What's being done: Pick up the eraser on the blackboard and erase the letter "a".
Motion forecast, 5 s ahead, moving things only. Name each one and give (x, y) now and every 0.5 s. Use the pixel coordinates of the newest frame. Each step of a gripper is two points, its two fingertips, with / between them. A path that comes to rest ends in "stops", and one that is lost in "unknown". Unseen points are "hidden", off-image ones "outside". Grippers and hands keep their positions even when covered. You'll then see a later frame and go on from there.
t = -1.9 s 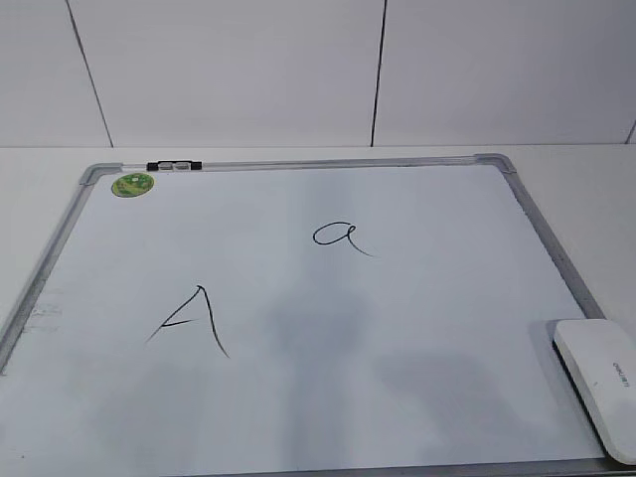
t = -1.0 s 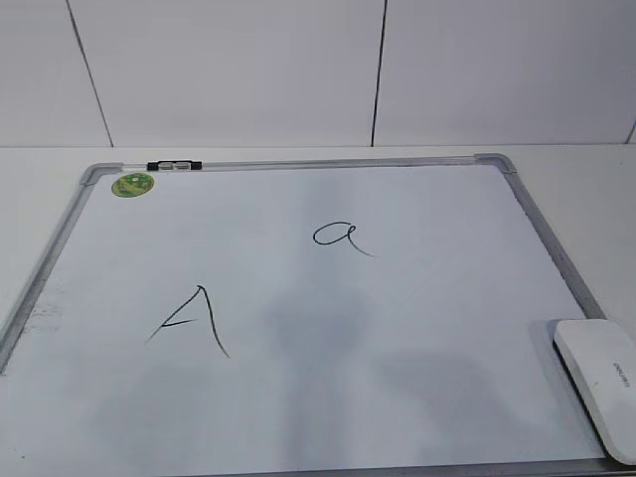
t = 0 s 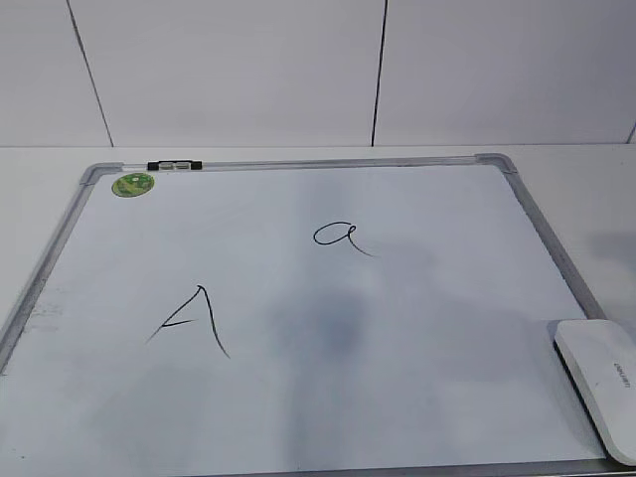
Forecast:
white board eraser: (614, 389) (614, 389) (614, 389) (614, 389) (614, 389) (614, 389) (614, 389) (614, 389) (614, 389) (614, 388) (614, 367)
robot's right gripper: outside outside outside (603, 392)/outside (600, 386)/outside (597, 394)/outside (593, 391)/outside (583, 400)/outside (582, 399)/outside (584, 401)/outside (581, 391)/outside

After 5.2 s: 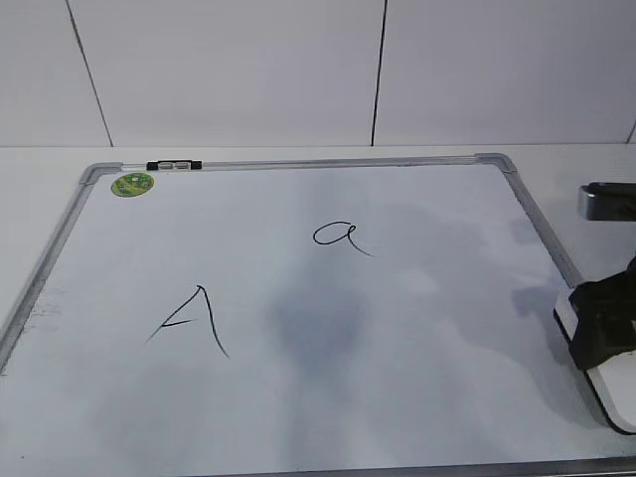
white board eraser: (614, 358) (630, 312) stops
robot's left gripper: outside outside outside outside outside outside outside outside/(28, 245) (14, 270)/(44, 268) (23, 267)/(48, 266) (28, 281)/(50, 280)
robot's right gripper: (584, 369)/outside (606, 316)/outside (607, 314)/outside (606, 314)/outside (604, 314)/outside stops

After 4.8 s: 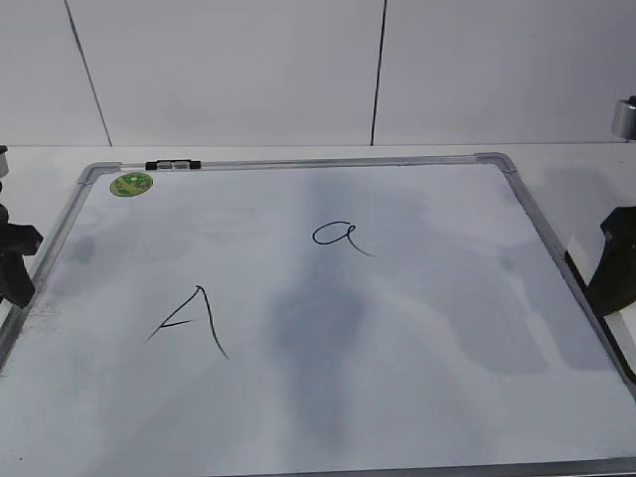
white board eraser: (630, 308) (626, 307) (625, 307) (624, 305) (595, 262) (513, 236) (418, 226) (369, 223) (357, 226) (344, 231) (329, 236)
robot's left gripper: (27, 281)/(51, 280) (29, 279)/(51, 278) (33, 292)/(54, 291) (39, 291)/(45, 290) stops
robot's right gripper: (603, 312)/outside (598, 311)/outside (597, 311)/outside (597, 311)/outside (571, 265)/(629, 259) (480, 241)/(531, 233) (382, 225)/(424, 214) (337, 218)/(375, 207) (331, 230)/(369, 218) (275, 259)/(313, 239) (300, 246)/(337, 229)

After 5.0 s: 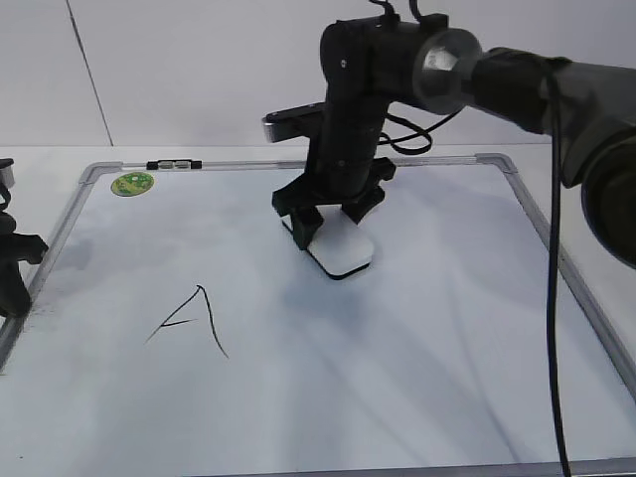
white board eraser: (328, 236) (356, 225) (320, 238) (341, 230) (381, 215) (415, 168) (462, 173) (538, 231) (563, 267) (556, 265) (550, 264)
robot's right gripper: (306, 243)/(343, 227) (341, 229)/(377, 216) (288, 253)/(325, 232) (328, 234)/(364, 217) (368, 219)/(405, 205) (387, 188)/(425, 173) (428, 169)/(473, 152) (509, 237)/(561, 225) (527, 258)/(579, 253) (523, 251)/(575, 247) (517, 246)/(568, 243)

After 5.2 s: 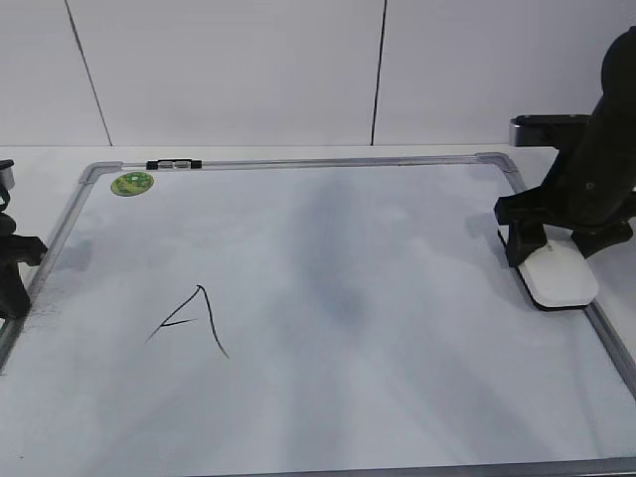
robot's left gripper: (36, 294)/(43, 293) (36, 294)/(43, 294) (36, 294)/(43, 294) (33, 295)/(47, 294) (20, 283)/(54, 281) outside outside outside stops
robot's right gripper: (514, 260)/(564, 256) (510, 268)/(561, 264) (513, 261)/(567, 256) (544, 241)/(603, 233) (550, 255)/(611, 247) (588, 214)/outside outside outside stops

